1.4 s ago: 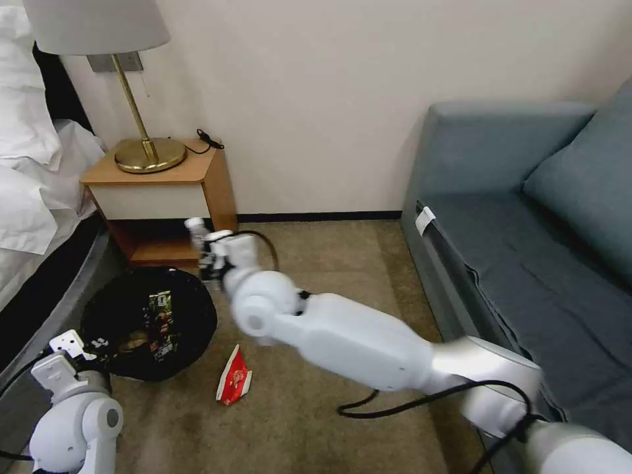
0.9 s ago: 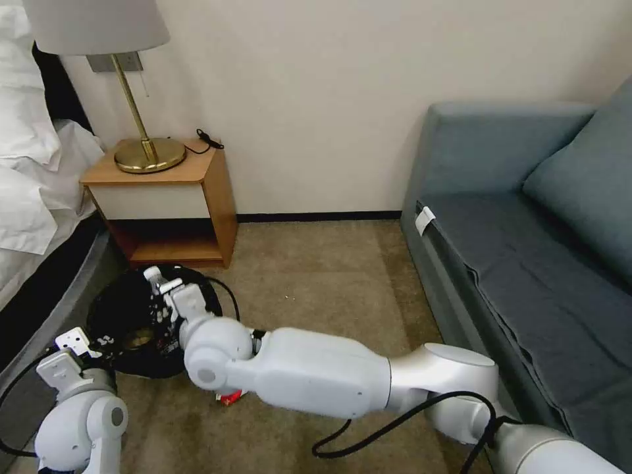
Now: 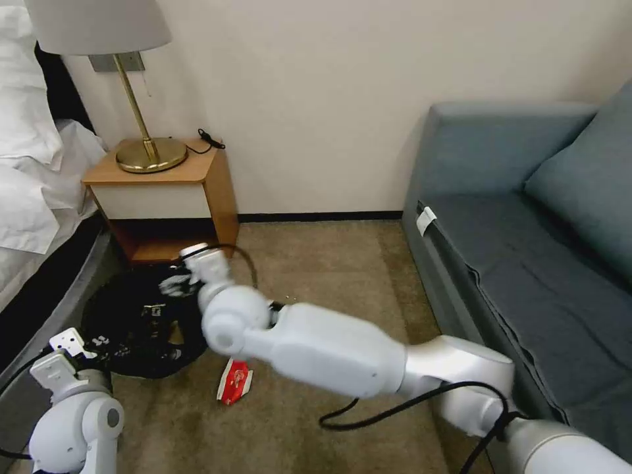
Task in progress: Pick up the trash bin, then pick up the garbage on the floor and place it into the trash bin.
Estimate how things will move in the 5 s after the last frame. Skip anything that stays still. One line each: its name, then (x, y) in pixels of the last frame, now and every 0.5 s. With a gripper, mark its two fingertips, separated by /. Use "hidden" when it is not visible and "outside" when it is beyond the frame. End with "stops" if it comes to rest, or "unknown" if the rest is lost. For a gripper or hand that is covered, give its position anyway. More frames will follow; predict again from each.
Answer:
red and white paper package: (234, 378) (234, 378) (234, 378) (234, 378) (234, 378) (234, 378) (234, 378) (236, 375) (233, 373) (235, 343) (233, 274)
robot's right gripper: (210, 263)/(165, 278) (266, 301)/(230, 317) (232, 353)/(197, 378) (246, 366)/(215, 392) (243, 376)/(212, 403) (240, 383)/(210, 411) (246, 383)/(220, 408) (243, 382)/(226, 398) (244, 379)/(235, 389) (234, 366)/(234, 366) (280, 266)/(280, 266)

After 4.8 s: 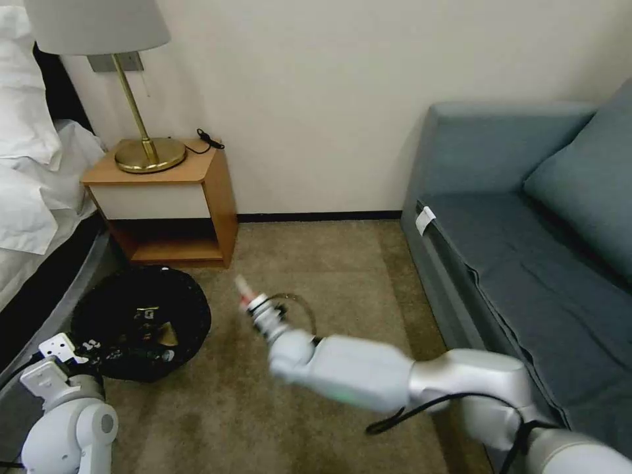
trash bin with black liner: (141, 324) (142, 325) (145, 323) (153, 332) (162, 343) (169, 353) stops
red and white paper package: (246, 296) (213, 239) (156, 291) (152, 327) (163, 352) (171, 372) stops
robot's left gripper: (85, 340)/(86, 339) (85, 341)/(86, 340) (89, 339)/(90, 338) (92, 338)/(93, 337) (117, 356)/(118, 355) (126, 376)/(127, 375) (105, 376)/(123, 360) (90, 307)/(138, 295) (109, 295)/(161, 289) (119, 295)/(172, 294) (121, 297)/(174, 294)
robot's right gripper: (250, 318)/(250, 319) (234, 236)/(233, 236) (169, 306)/(168, 306) (176, 311)/(161, 320) (209, 270)/(171, 289) (218, 274)/(175, 294) (221, 275)/(178, 295) (251, 233)/(206, 246) (425, 194)/(373, 203) (476, 244)/(417, 242) (469, 262)/(411, 257)

